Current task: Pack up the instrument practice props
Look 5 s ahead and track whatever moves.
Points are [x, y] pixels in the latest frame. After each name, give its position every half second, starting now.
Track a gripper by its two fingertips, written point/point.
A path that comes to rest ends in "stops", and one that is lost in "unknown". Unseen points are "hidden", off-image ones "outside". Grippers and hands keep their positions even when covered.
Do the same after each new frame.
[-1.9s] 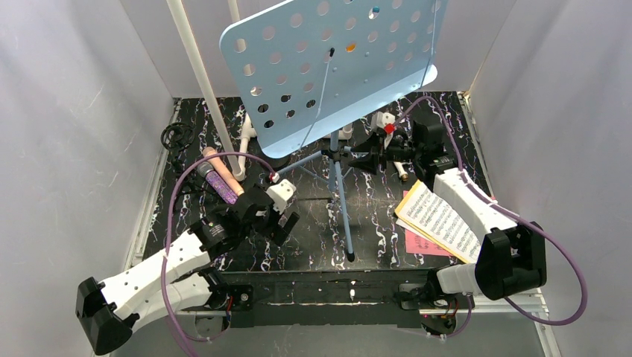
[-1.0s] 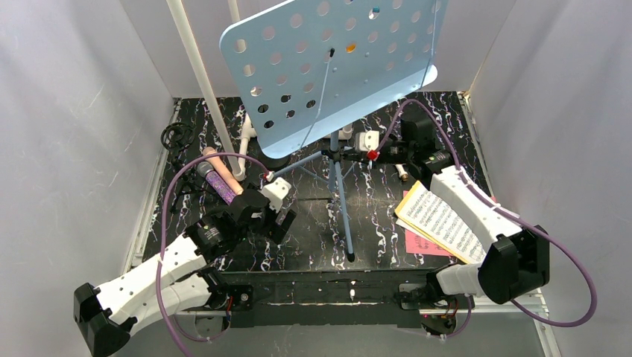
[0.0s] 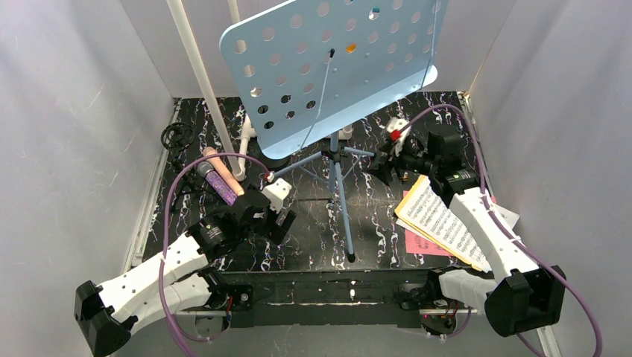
robot's right gripper: [365, 170]/[378, 149] [359, 156]/[363, 163] [345, 150]/[346, 166] [343, 149]/[343, 160] [344, 152]/[344, 158] [344, 154]/[345, 158] [345, 158]/[347, 155] [347, 162]/[351, 150] [357, 156]/[363, 152] [349, 154]/[351, 158] [348, 153]/[349, 152]

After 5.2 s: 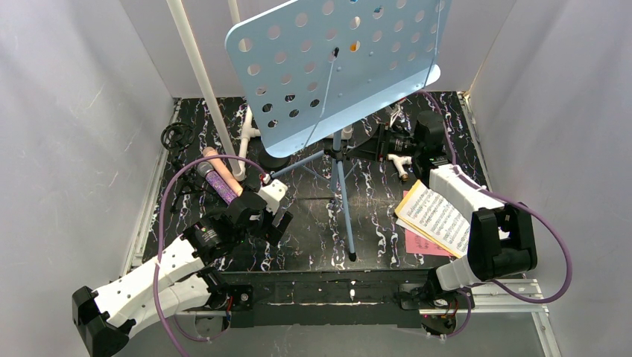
robot's right gripper: [347, 153]/[349, 152] [348, 155]/[348, 155] [351, 161]/[350, 155] [360, 190]/[358, 159] [358, 170]/[365, 165] [357, 152]/[363, 166] [350, 150]/[353, 162] [350, 149]/[351, 155] [349, 150]/[350, 155] [350, 150]/[351, 150] [348, 160]/[354, 152]

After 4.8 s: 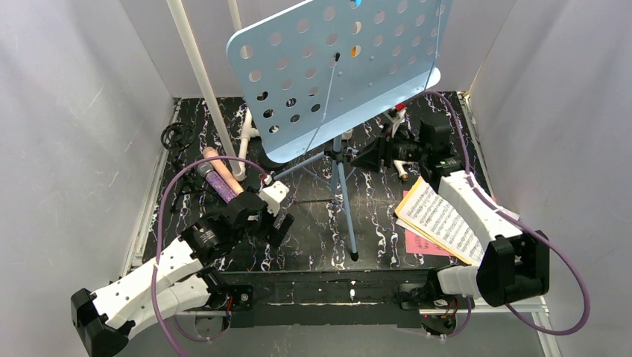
light blue music stand: [339, 102] [339, 102] [339, 102] [338, 101] [336, 100] [333, 99] [333, 97] [335, 95] [339, 90] [343, 84] [347, 84]
robot's left gripper: [266, 209]/[287, 229] [293, 216]/[313, 231] [314, 208]/[339, 218] [329, 195]/[354, 201] [340, 192]/[349, 193] [341, 190]/[343, 190] [336, 191]/[338, 192] [333, 191]/[335, 192] [330, 186]/[332, 187] [333, 182]/[335, 183] [339, 179]/[341, 180]
robot's right gripper: [350, 161]/[356, 153] [369, 190]/[373, 169] [371, 207]/[372, 181] [371, 207]/[374, 181] [373, 205]/[376, 179] [373, 203]/[376, 177] [357, 180]/[357, 155] [350, 167]/[351, 159] [348, 167]/[348, 166] stops

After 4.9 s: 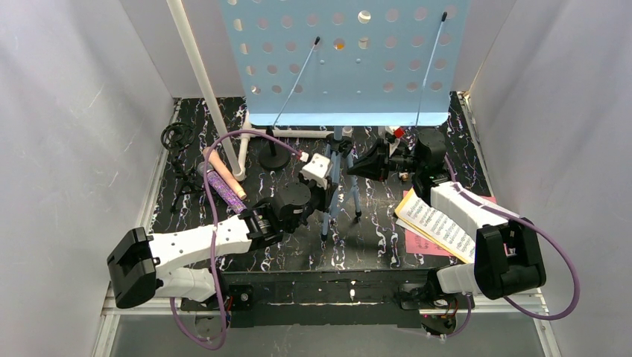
light blue music stand: [343, 83] [362, 86] [363, 90] [357, 93] [350, 92] [349, 92] [347, 92] [347, 94] stops
robot's left gripper: [334, 181]/[336, 182] [341, 180]/[343, 181] [340, 188]/[341, 189] [338, 188]/[340, 189] [337, 187]/[338, 188] [337, 188]/[339, 189] [337, 188]/[339, 189] [339, 188]/[341, 189] [339, 188]/[341, 190] [329, 198]/[339, 204] [314, 204]/[330, 215]
robot's right gripper: [348, 169]/[348, 167] [349, 171]/[349, 169] [349, 179]/[349, 177] [350, 189]/[350, 173] [344, 185]/[345, 160] [335, 174]/[338, 156] [328, 175]/[331, 157] [326, 180]/[328, 160] [324, 176]/[327, 160] [324, 178]/[326, 162] [330, 172]/[332, 158]

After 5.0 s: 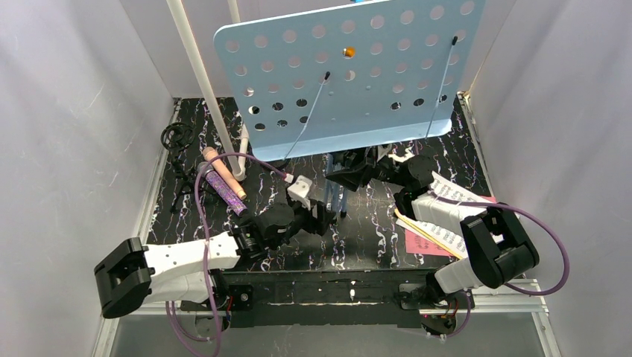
light blue music stand: [347, 99] [374, 92] [385, 93] [391, 94] [404, 94] [415, 98] [425, 109] [429, 125] [419, 142] [408, 155] [408, 152]
robot's left gripper: [319, 201]/[335, 212] [304, 208]/[320, 219] [296, 213]/[313, 224] [293, 217]/[309, 228] [289, 218]/[306, 230] [289, 219]/[306, 231] [294, 221]/[311, 235] stops
robot's right gripper: [327, 175]/[329, 160] [341, 167]/[343, 156] [350, 168]/[352, 166] [356, 164]/[357, 163] [370, 163]/[369, 163] [382, 169]/[380, 169] [384, 178]/[385, 178] [383, 185]/[388, 190] [388, 182]/[393, 191] stops

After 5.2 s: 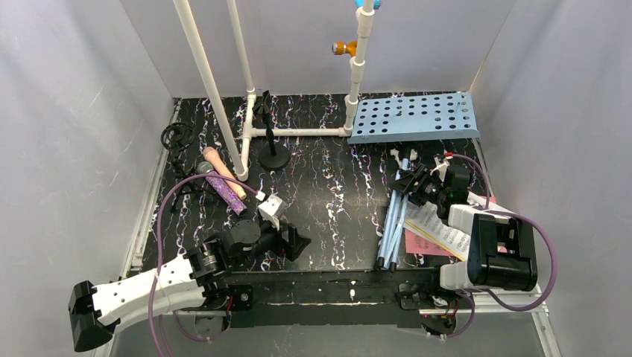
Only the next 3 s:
robot's left gripper: [294, 226]/[310, 239] [294, 227]/[311, 240] [290, 225]/[311, 242] [284, 220]/[306, 237] [257, 201]/[282, 221] [219, 151]/[255, 169] [213, 113]/[252, 125]
robot's right gripper: [390, 183]/[397, 190] [392, 179]/[401, 185] [393, 170]/[411, 173] [411, 176]/[431, 176] [426, 153]/[454, 144] [428, 102]/[453, 96] [448, 85]/[482, 80]

